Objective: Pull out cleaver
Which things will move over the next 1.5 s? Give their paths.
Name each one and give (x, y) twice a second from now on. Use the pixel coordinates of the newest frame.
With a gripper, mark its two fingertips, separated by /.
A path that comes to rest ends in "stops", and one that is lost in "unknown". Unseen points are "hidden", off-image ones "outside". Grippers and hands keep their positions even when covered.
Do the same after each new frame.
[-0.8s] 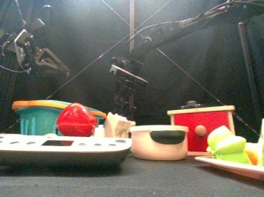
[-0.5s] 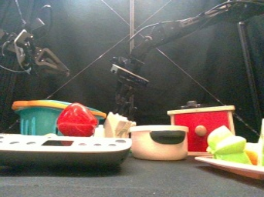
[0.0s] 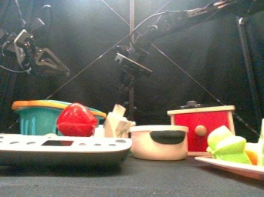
toy cleaver with black handle: (117, 114) (126, 95) (131, 81) (133, 65)
left gripper: (69, 73)/(67, 76) (69, 73)/(67, 76) (70, 71)/(68, 74) (67, 57)/(65, 61)
right gripper: (120, 92)/(124, 93) (131, 72)/(134, 73) (141, 58)/(145, 60) (155, 42)/(157, 46)

